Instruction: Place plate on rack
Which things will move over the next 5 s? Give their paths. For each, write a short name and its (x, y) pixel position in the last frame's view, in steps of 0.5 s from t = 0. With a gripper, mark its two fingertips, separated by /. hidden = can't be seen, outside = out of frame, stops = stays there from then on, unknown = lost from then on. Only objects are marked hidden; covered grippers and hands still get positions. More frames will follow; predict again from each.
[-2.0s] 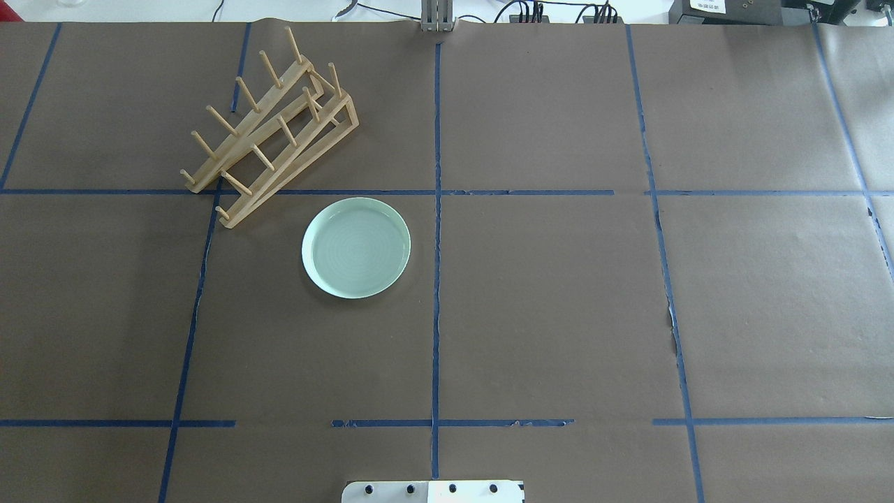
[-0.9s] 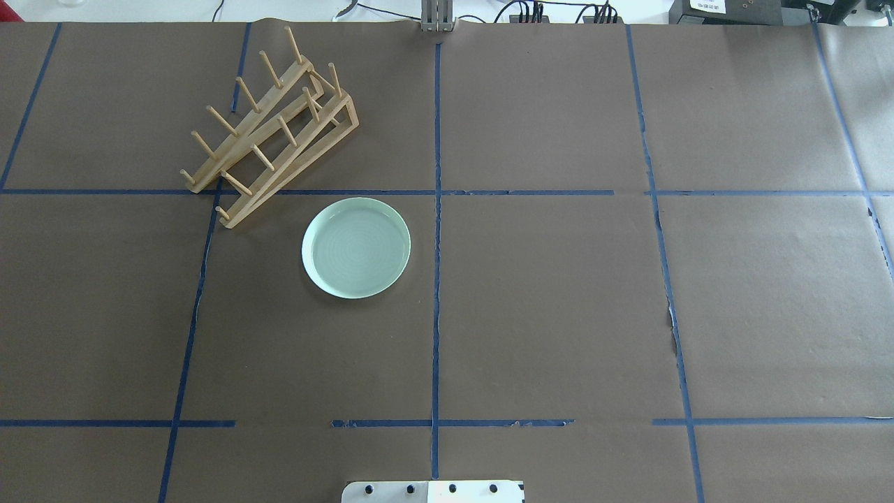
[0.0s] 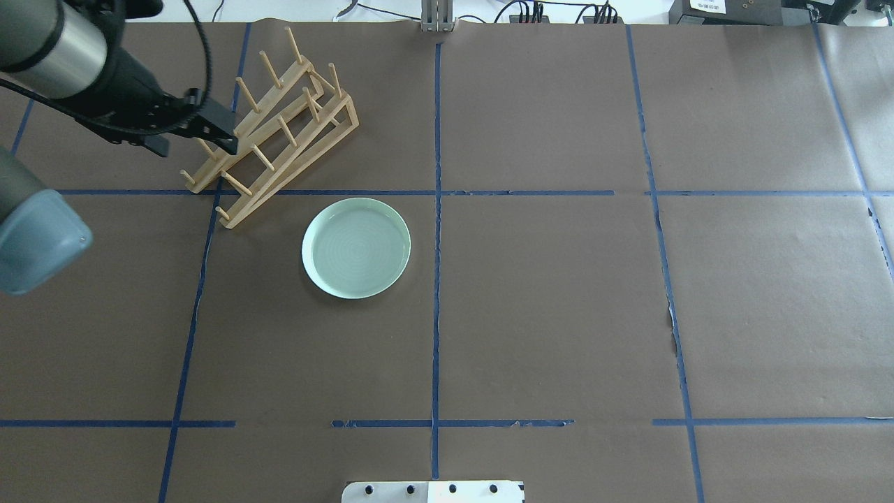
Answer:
pale green plate: (356, 247) (356, 247) (356, 247) (356, 247) (356, 247) (356, 247) (356, 247) (350, 242) (352, 242) (342, 223) (313, 168)
robot's left gripper: (169, 150)/(232, 149) (268, 176)/(336, 178) (319, 208)/(382, 213) (357, 216)/(411, 222) (371, 232)/(422, 239) (375, 238)/(421, 245) (379, 242)/(418, 248) (392, 244)/(407, 247) (406, 246)/(408, 247) (403, 233)/(405, 234) (367, 149)/(369, 149)

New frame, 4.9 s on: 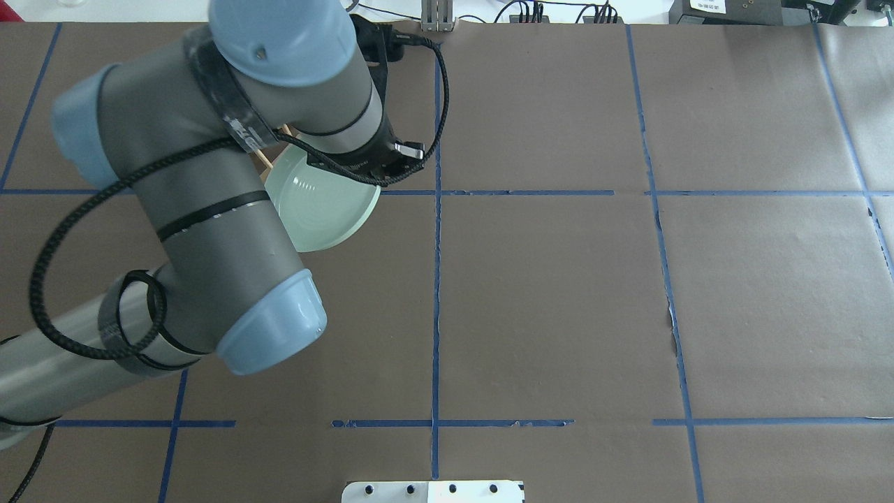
pale green plate: (323, 193) (290, 107) (296, 61) (305, 28) (299, 10) (294, 5) (292, 20) (292, 27) (291, 34) (293, 45) (296, 55)
robot's left gripper: (381, 181)/(383, 181) (341, 74)/(343, 74) (330, 9)/(332, 8) outside outside outside outside outside outside outside (270, 6)/(269, 4)

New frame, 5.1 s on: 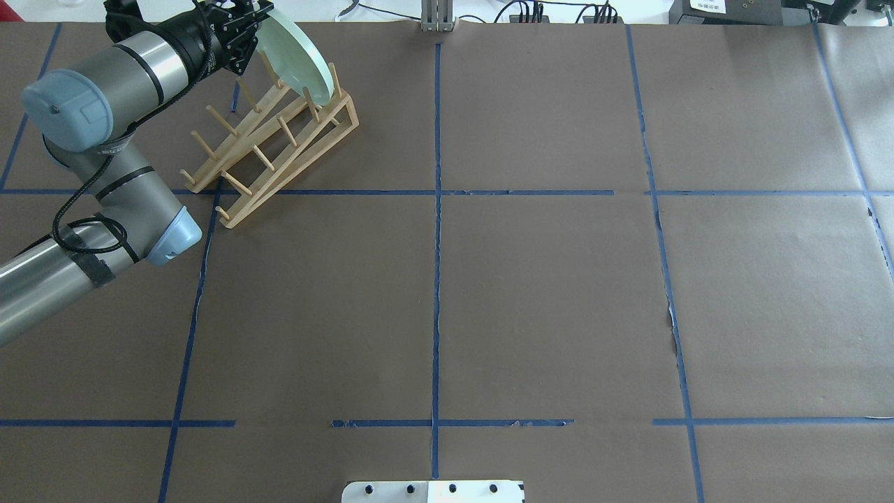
robot's left gripper: (270, 8)/(270, 6) (273, 27)/outside (263, 39)/outside (211, 41)/(228, 0) (124, 68)/(166, 69) (76, 74)/(130, 96) outside/(49, 95) outside outside outside outside

